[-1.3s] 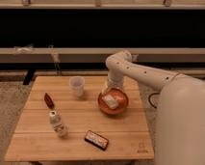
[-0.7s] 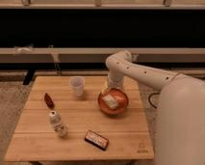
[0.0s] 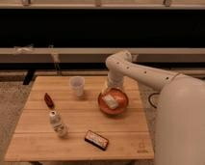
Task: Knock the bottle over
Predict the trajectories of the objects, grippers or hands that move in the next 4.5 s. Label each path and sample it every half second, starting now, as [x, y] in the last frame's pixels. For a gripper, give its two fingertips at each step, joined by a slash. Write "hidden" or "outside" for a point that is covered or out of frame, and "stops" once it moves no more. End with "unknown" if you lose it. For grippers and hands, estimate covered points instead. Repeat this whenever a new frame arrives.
white plastic bottle: [58, 124] [58, 124] [58, 124] [58, 124] [58, 124] [58, 124] [58, 124] [58, 124] [58, 123] [63, 119]
robot's right gripper: [122, 93]/[103, 95] [122, 93]/[103, 95] [122, 93]/[103, 95] [121, 93]/[102, 97] [115, 103]/[95, 112] [98, 116]/[79, 133] [78, 115]/[60, 137] [68, 113]/[50, 134] [67, 110]/[48, 129] [74, 101]/[55, 117]

